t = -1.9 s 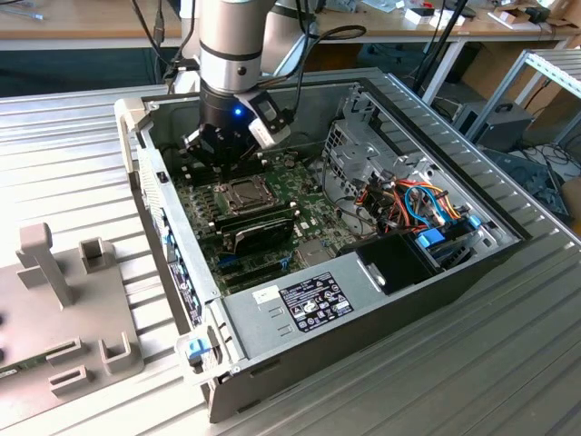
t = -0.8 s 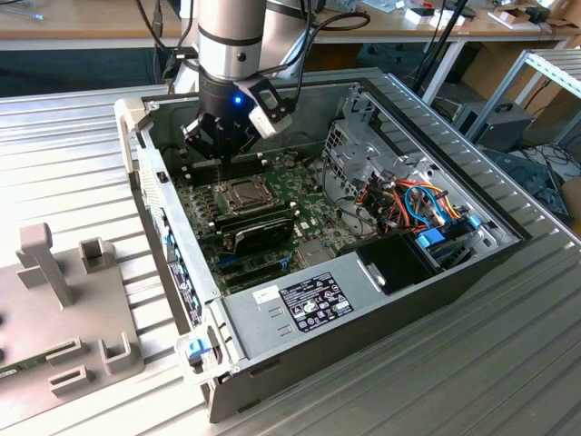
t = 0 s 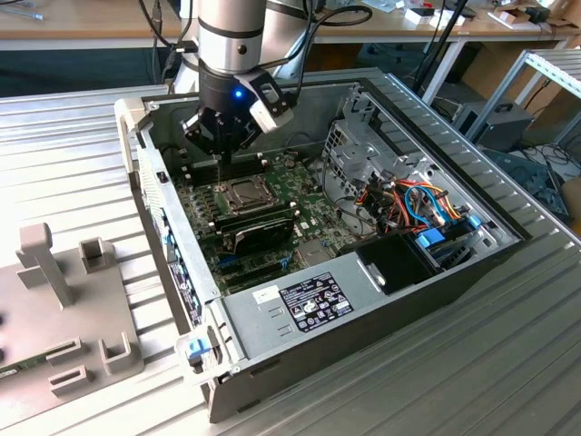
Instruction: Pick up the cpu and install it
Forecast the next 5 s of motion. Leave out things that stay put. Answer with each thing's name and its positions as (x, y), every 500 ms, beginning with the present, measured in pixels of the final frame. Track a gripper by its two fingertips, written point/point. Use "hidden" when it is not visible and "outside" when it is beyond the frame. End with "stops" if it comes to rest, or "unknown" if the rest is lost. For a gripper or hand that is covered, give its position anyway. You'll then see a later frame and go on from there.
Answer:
thin metal CPU socket lever: (219, 173) (219, 173) (219, 173) (219, 173) (219, 173) (219, 173) (219, 173) (219, 173) (223, 172) (229, 172) (233, 172)
gripper: (226, 167)/(225, 167) (223, 167)/(223, 167) (222, 166)/(221, 166) (220, 165)/(220, 165) (218, 165)/(217, 165) (216, 162)/(216, 162) (215, 160)/(215, 160) (214, 158)/(214, 159) (215, 158)/(215, 158) (222, 156)/(222, 156) (233, 159)/(232, 160)

